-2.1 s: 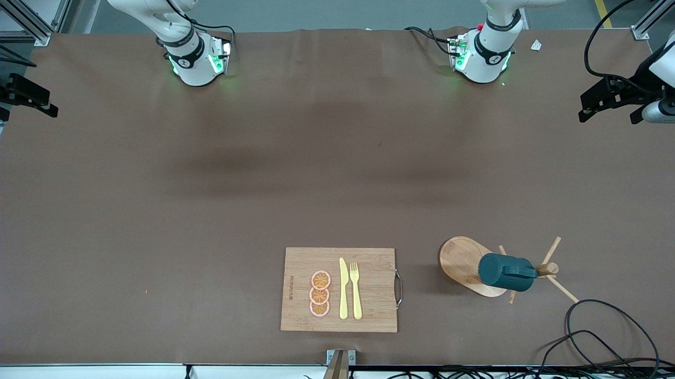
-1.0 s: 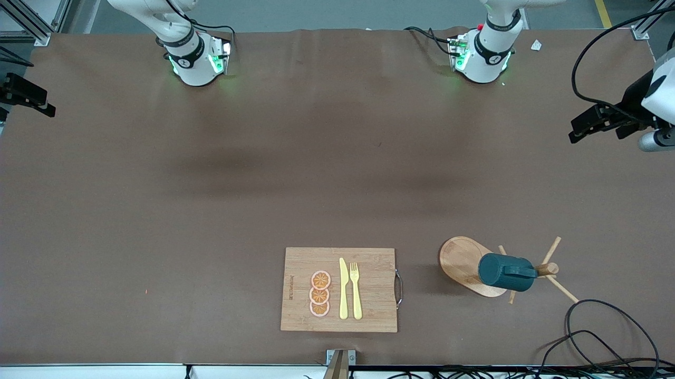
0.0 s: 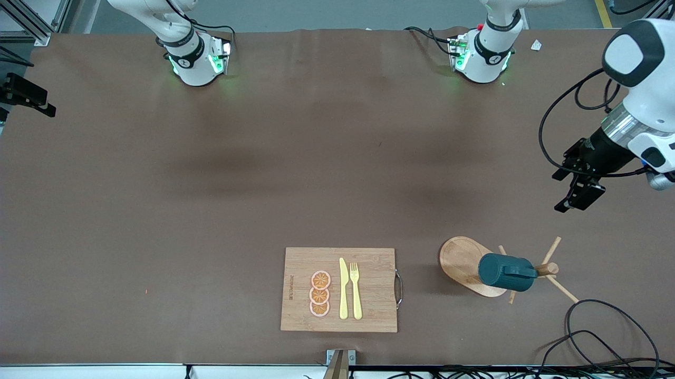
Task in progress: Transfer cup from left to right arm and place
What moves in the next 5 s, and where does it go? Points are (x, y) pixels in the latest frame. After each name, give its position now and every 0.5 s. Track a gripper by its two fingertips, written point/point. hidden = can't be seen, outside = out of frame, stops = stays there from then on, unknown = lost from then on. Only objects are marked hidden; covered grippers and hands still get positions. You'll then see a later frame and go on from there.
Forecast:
robot's left gripper: (559, 209)/(557, 180) (543, 228)/(521, 199) (541, 243)/(514, 217) (532, 254)/(506, 229) (521, 257)/(497, 234) (524, 267)/(498, 244) (525, 279)/(499, 256) (523, 286)/(496, 263) (521, 289)/(494, 266) (515, 292)/(491, 271) (510, 293)/(487, 272)

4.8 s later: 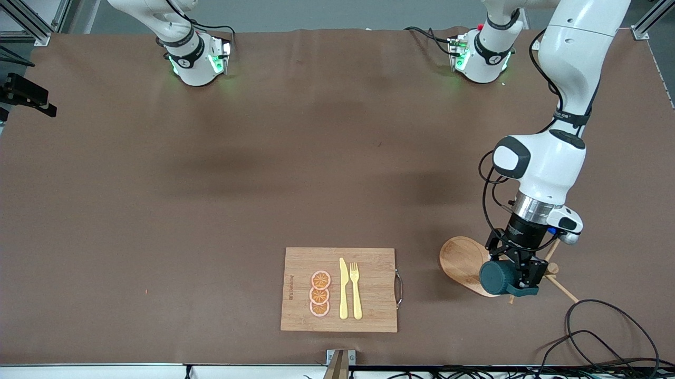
dark teal cup: (508, 277) (482, 272) (431, 254) (362, 226) (322, 221) (291, 208) (277, 199) (263, 187) (265, 184) (268, 183) (271, 181)
robot's left gripper: (515, 294)/(492, 273) (487, 289)/(467, 267) (434, 270)/(421, 249) (359, 239)/(357, 221) (310, 229)/(321, 218) (274, 207)/(298, 203) (261, 195)/(288, 199) (250, 182)/(275, 191) (254, 180)/(278, 189) (258, 180)/(281, 188) (262, 179)/(284, 186)
robot's right gripper: (8, 117)/(54, 113) (9, 116)/(54, 113) (6, 116)/(52, 112) (8, 122)/(52, 119) (38, 156)/(75, 155) (35, 159)/(74, 158) (37, 159)/(75, 158) (41, 156)/(79, 158) (74, 157)/(110, 165) (136, 174)/(168, 185) (165, 187)/(194, 199)

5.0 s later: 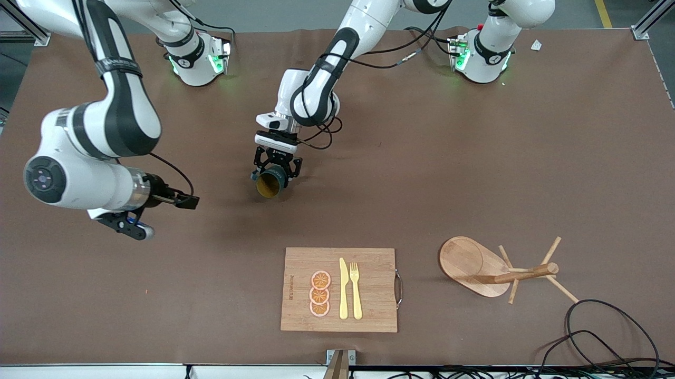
dark teal cup: (271, 181) (270, 177) (269, 171) (272, 169) (275, 167) (278, 164) (278, 164) (278, 164) (276, 165) (269, 167) (237, 178)
robot's left gripper: (262, 179)/(284, 186) (261, 177)/(285, 185) (258, 171)/(283, 179) (258, 164)/(283, 170) (266, 153)/(293, 153) (279, 141)/(307, 135) (303, 135)/(330, 126) (342, 145)/(369, 132) (380, 165)/(410, 150) (434, 170)/(472, 159) (500, 159)/(545, 153)
robot's right gripper: (167, 188)/(196, 200) (198, 194)/(225, 206) (207, 191)/(234, 203) (214, 183)/(241, 195) (221, 179)/(248, 190) (234, 178)/(263, 182) (238, 175)/(266, 172) (245, 168)/(272, 163) (255, 167)/(274, 163) (263, 165)/(264, 165) (224, 181)/(225, 180)

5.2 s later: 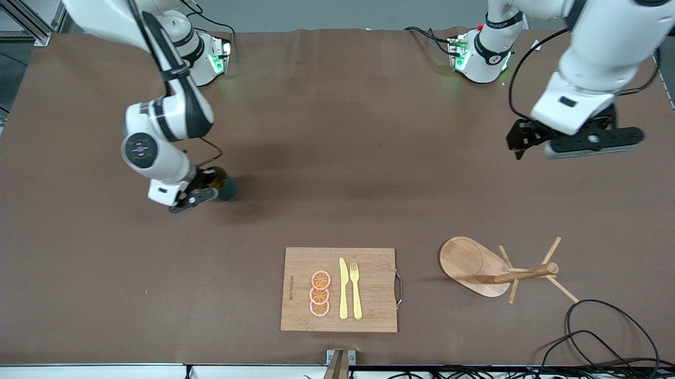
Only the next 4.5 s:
dark teal cup: (218, 184) (165, 192) (153, 195) stops
robot's left gripper: (519, 156)/(566, 151) (582, 136)/(633, 131) (590, 124)/(641, 120) (586, 125)/(634, 123) (585, 127)/(633, 125) (579, 129)/(627, 128) (572, 124)/(619, 119) (567, 116)/(612, 112) (570, 107)/(616, 105) (571, 107)/(617, 105)
robot's right gripper: (203, 187)/(204, 186) (146, 198)/(147, 197) (135, 202)/(136, 201) (126, 207)/(139, 198) (111, 202)/(139, 189) (74, 183)/(109, 180) (33, 164)/(74, 162) (38, 164)/(79, 162) (32, 146)/(74, 145) (16, 112)/(60, 111)

